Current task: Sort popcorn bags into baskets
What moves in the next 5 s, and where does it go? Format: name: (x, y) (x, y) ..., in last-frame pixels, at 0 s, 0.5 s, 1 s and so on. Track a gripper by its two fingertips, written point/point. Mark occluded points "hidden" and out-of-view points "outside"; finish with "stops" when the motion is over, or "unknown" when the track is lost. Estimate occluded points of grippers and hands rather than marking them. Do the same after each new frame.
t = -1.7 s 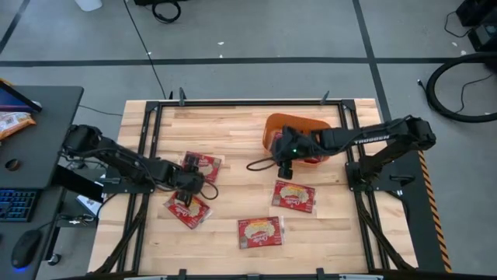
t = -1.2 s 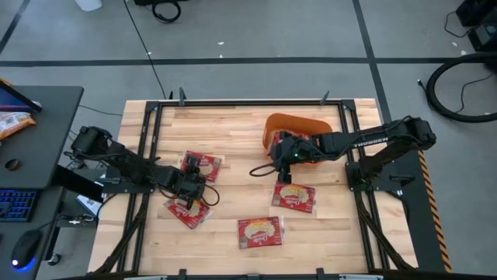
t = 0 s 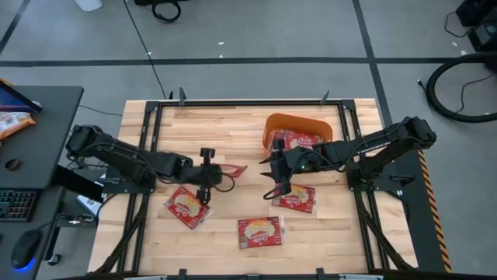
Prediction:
red popcorn bag: (228, 171) (238, 169) (249, 167) (252, 166) (262, 153) (284, 138) (294, 137) (295, 140) (293, 140) stops
robot's left gripper: (220, 173)/(220, 174) (236, 171)/(236, 171) (243, 169)/(243, 169) (243, 169)/(242, 172) (235, 167)/(234, 175) (233, 172)/(232, 180) (232, 172)/(231, 180) (232, 172)/(230, 180) (231, 172)/(230, 180) (207, 187)/(205, 194) (193, 207)/(189, 214)
robot's right gripper: (261, 173)/(259, 164) (260, 174)/(258, 165) (260, 171)/(258, 162) (262, 168)/(262, 167) (273, 155)/(272, 153) (295, 138)/(294, 136) (304, 139)/(303, 137) (304, 136)/(302, 133) (322, 133)/(320, 127) (294, 144)/(294, 137) (284, 150)/(285, 142)

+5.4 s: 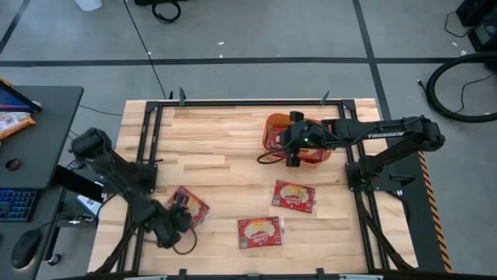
red popcorn bag: (188, 208) (188, 203) (188, 199) (203, 194) (223, 189) (239, 185) (243, 182) (246, 180) (255, 170) (273, 145) (288, 137)
robot's left gripper: (187, 216)/(184, 224) (179, 213)/(176, 219) (177, 207)/(177, 208) (191, 198)/(191, 198) (216, 190)/(216, 190) (229, 188)/(229, 189) (234, 183)/(234, 183) (236, 183)/(236, 184) (235, 174)/(234, 179) (230, 163)/(230, 170) (229, 160)/(229, 167)
robot's right gripper: (276, 143)/(277, 136) (270, 140)/(270, 133) (267, 148)/(267, 141) (258, 167)/(256, 160) (250, 178)/(247, 171) (254, 180)/(252, 172) (258, 176)/(257, 168) (253, 183)/(252, 176) (256, 178)/(256, 176) (277, 149)/(277, 147) (298, 133)/(298, 132)

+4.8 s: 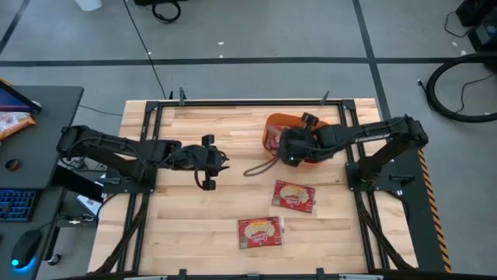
robot's left gripper: (229, 160)/(229, 167) (229, 159)/(229, 166) (229, 161)/(229, 167) (227, 164)/(227, 170) stops
robot's right gripper: (288, 136)/(289, 134) (304, 136)/(305, 135) (294, 140)/(297, 135) (284, 162)/(285, 154) (293, 196)/(292, 189) (296, 200)/(296, 193) (282, 190)/(281, 184) (307, 198)/(307, 193) (280, 191)/(280, 185) (283, 202)/(282, 196) (284, 209)/(284, 203)

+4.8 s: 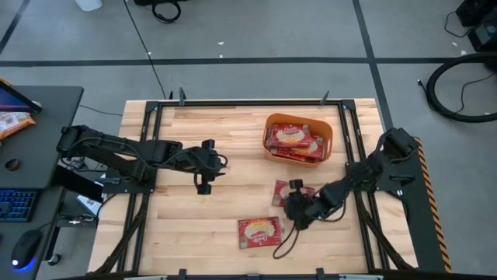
red popcorn bag: (294, 197) (294, 197) (294, 197) (294, 196) (294, 195) (297, 178) (300, 161) (303, 144) (298, 141) (294, 138) (290, 135)
robot's right gripper: (285, 207)/(284, 201) (289, 212)/(289, 205) (292, 211)/(292, 201) (294, 210)/(294, 201) (296, 206)/(296, 205) (293, 203)/(293, 203) (300, 175)/(300, 174) (301, 153)/(301, 153) (301, 143)/(301, 142) (291, 143)/(292, 137) (277, 187)/(277, 180)

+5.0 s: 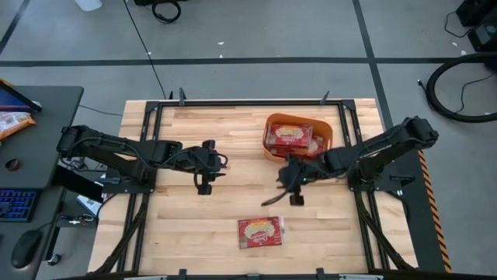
red popcorn bag: (260, 232) (260, 232) (260, 232) (264, 223) (275, 201) (275, 201) (275, 201) (275, 201) (275, 201) (274, 202) (277, 194)
robot's right gripper: (277, 187)/(277, 180) (269, 218)/(268, 212) (260, 240)/(259, 233) (265, 239)/(265, 232) (272, 214)/(273, 208) (280, 220)/(279, 213) (279, 223)/(279, 213) (275, 219)/(276, 208) (277, 215)/(277, 206) (278, 211)/(278, 210) (276, 209)/(276, 208)

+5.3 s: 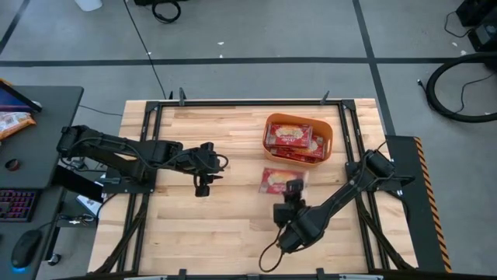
red popcorn bag: (283, 182) (294, 156) (294, 144) (293, 141) stops
robot's left gripper: (223, 171)/(223, 177) (226, 171)/(225, 177) (230, 168)/(229, 174) (218, 167)/(217, 173) (205, 165)/(205, 171) (195, 161)/(195, 167) (189, 159)/(189, 164) (193, 161)/(193, 166) stops
robot's right gripper: (284, 195)/(284, 194) (291, 171)/(291, 171) (302, 142)/(302, 141) (297, 135)/(298, 131) (295, 147)/(297, 143) (293, 153)/(294, 149) (299, 151)/(300, 148) stops

